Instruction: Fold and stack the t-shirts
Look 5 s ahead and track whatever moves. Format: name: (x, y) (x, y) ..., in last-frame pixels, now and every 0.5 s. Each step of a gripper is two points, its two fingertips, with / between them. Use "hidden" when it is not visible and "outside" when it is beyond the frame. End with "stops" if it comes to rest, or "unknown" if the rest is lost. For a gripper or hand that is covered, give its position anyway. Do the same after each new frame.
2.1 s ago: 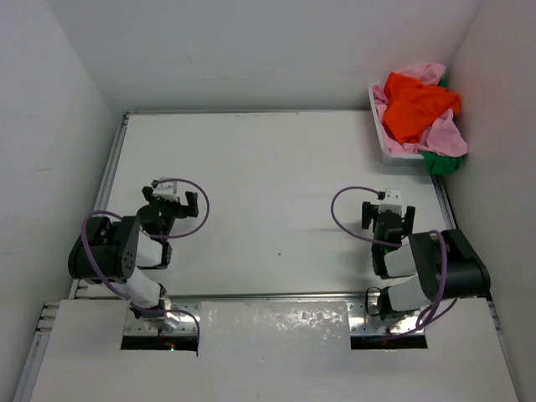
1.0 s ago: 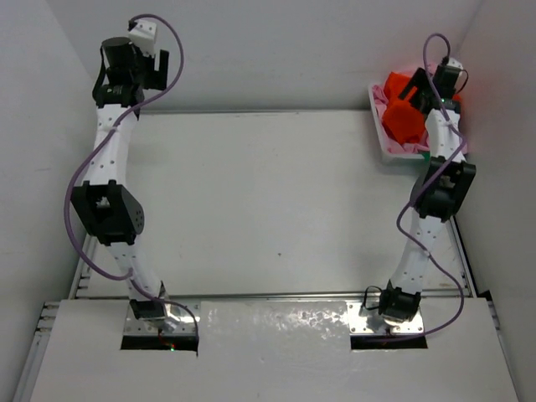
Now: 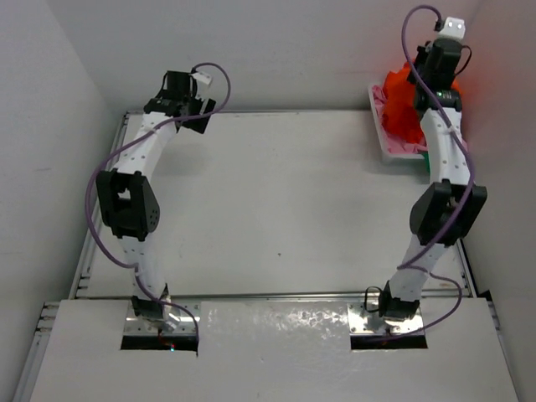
orange t-shirt: (414, 101) (368, 113) (264, 178) (250, 196) (245, 203) (245, 203) (244, 203) (243, 202) (247, 172) (256, 173) (265, 175)
robot's left gripper: (177, 114)/(201, 125) (145, 108)/(171, 110) (135, 92)/(163, 95) (196, 151)/(210, 162) (195, 214)/(206, 227) (197, 231)/(205, 241) (200, 235)/(201, 237) (193, 199)/(195, 200) (163, 20)/(165, 21) (175, 89)/(177, 91) (176, 220)/(177, 221)
robot's right gripper: (419, 66)/(419, 66) (363, 33)/(364, 32) (273, 60)/(274, 60) (297, 151)/(318, 153) (309, 170)/(317, 170) (308, 179)/(318, 178) (305, 183)/(315, 182) (306, 179)/(307, 179) (348, 41)/(348, 41) (352, 104)/(352, 104) (331, 239)/(331, 239)

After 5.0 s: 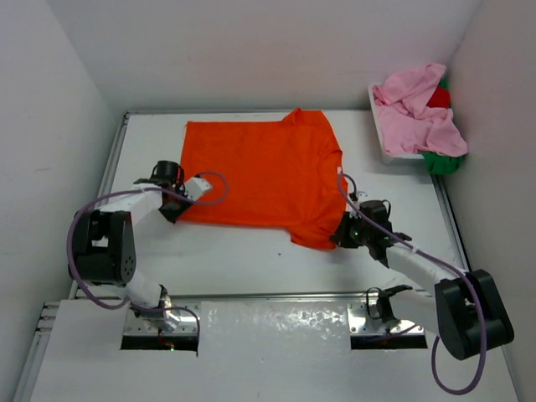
orange t-shirt: (265, 175) (265, 172) (264, 169) (263, 166) (263, 166) (263, 165) (263, 165) (265, 169) (264, 194) stops
robot's left gripper: (177, 217)/(178, 218) (173, 216)/(174, 217) (182, 187)/(183, 187) (183, 189)/(184, 190) (179, 179)/(185, 182) (147, 175)/(161, 176) (173, 194)/(187, 196) (184, 199)/(185, 199) (157, 227)/(179, 231) (276, 170)/(282, 184) (298, 226)/(298, 241)
robot's right gripper: (331, 237)/(331, 237) (326, 216)/(326, 216) (327, 187)/(328, 187) (326, 169)/(327, 169) (329, 170)/(331, 170) (336, 158)/(354, 159) (333, 196)/(352, 199) (342, 204)/(342, 204) (342, 236)/(348, 238) (348, 200)/(356, 202) (332, 203)/(340, 206)

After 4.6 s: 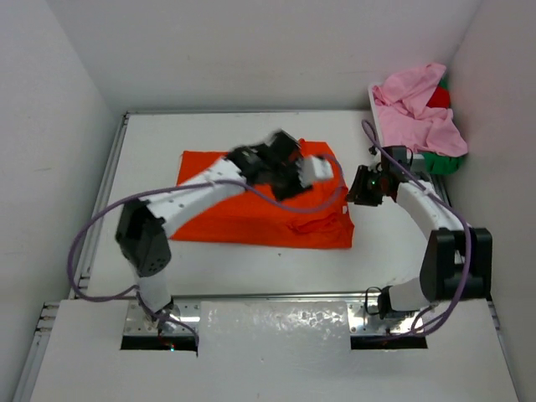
orange t-shirt: (264, 197) (264, 197) (264, 197) (264, 197) (264, 197) (264, 197) (264, 197) (264, 197) (262, 196) (261, 205) (261, 221)
robot's left gripper: (289, 184)/(291, 195) (298, 225)/(299, 240) (297, 231)/(297, 233) (292, 219)/(293, 221) (291, 231)/(291, 239) (289, 207)/(292, 229) (175, 185)/(186, 190) (163, 234)/(179, 238) (170, 235)/(171, 236) (166, 245)/(167, 245) (148, 255)/(170, 263)
robot's right gripper: (346, 199)/(354, 201) (331, 204)/(339, 206) (331, 209)/(338, 211) (333, 210)/(335, 210) (334, 207)/(336, 208) (333, 205)/(339, 206) (341, 230)/(359, 235) (336, 249)/(349, 252) (334, 242)/(348, 246) (342, 253)/(342, 253) (346, 241)/(365, 246)

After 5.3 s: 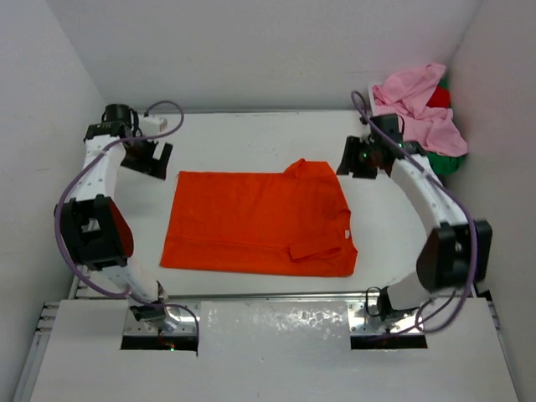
orange t-shirt: (261, 221) (261, 221) (261, 222) (262, 230) (263, 238) (263, 240) (262, 237) (263, 240) stops
robot's left gripper: (141, 171)/(167, 179) (170, 176)/(187, 177) (188, 176)/(192, 176) (179, 188)/(180, 188) (174, 208)/(175, 209) (173, 183)/(174, 184) (178, 180)/(179, 181) (178, 215)/(180, 216) (171, 206)/(176, 212) (188, 212)/(190, 214) (182, 217)/(187, 223)
robot's right gripper: (339, 174)/(353, 176) (320, 168)/(334, 170) (317, 166)/(320, 166) (327, 185)/(327, 185) (334, 223)/(335, 223) (332, 199)/(333, 199) (333, 195)/(334, 195) (336, 223)/(336, 223) stops

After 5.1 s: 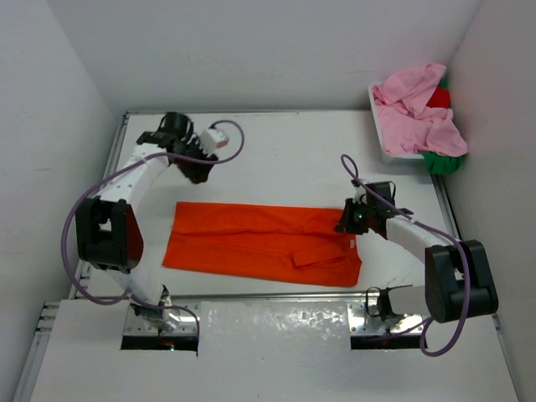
robot's left gripper: (202, 173)/(209, 182) (295, 205)/(300, 214) (310, 211)/(316, 220) (315, 220)/(316, 221) (313, 225)/(313, 226) (309, 236)/(310, 240) (308, 242)/(308, 244) (307, 234)/(308, 238) (302, 221)/(305, 229) (300, 217)/(303, 226) (266, 186)/(272, 194)
robot's right gripper: (335, 229)/(336, 229) (335, 226)/(342, 228) (335, 230)/(343, 233) (338, 234)/(339, 234) (341, 229)/(341, 229) (329, 242)/(336, 242) (337, 232)/(344, 233) (331, 232)/(339, 233) (338, 230)/(338, 230) (340, 238)/(343, 239) (348, 215)/(362, 217)

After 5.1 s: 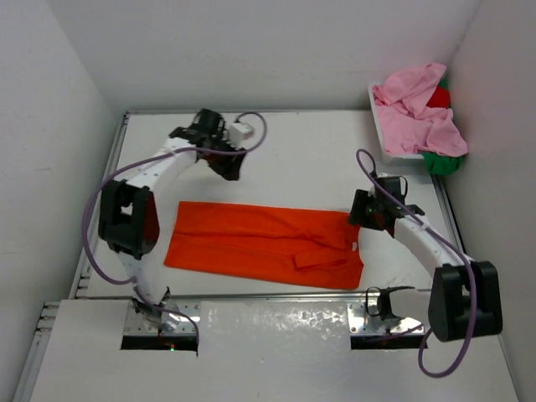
orange t-shirt: (265, 245) (265, 240) (262, 214) (261, 205) (262, 204) (265, 198) (271, 191) stops
robot's left gripper: (231, 172)/(240, 179) (162, 202)/(174, 204) (144, 202)/(157, 203) (169, 204)/(180, 207) (177, 208)/(188, 212) (199, 217)/(207, 223) (227, 228)/(232, 236) (183, 205)/(193, 213) (123, 118)/(159, 124) (148, 195)/(178, 203) (216, 211)/(228, 231)
robot's right gripper: (349, 219)/(363, 222) (348, 220)/(350, 221) (311, 133)/(324, 135) (336, 121)/(343, 122) (338, 177)/(345, 180) (320, 134)/(325, 136) (324, 126)/(337, 131) (304, 228)/(318, 229) (283, 256)/(297, 257) (277, 264)/(279, 265) (310, 266)/(311, 266)

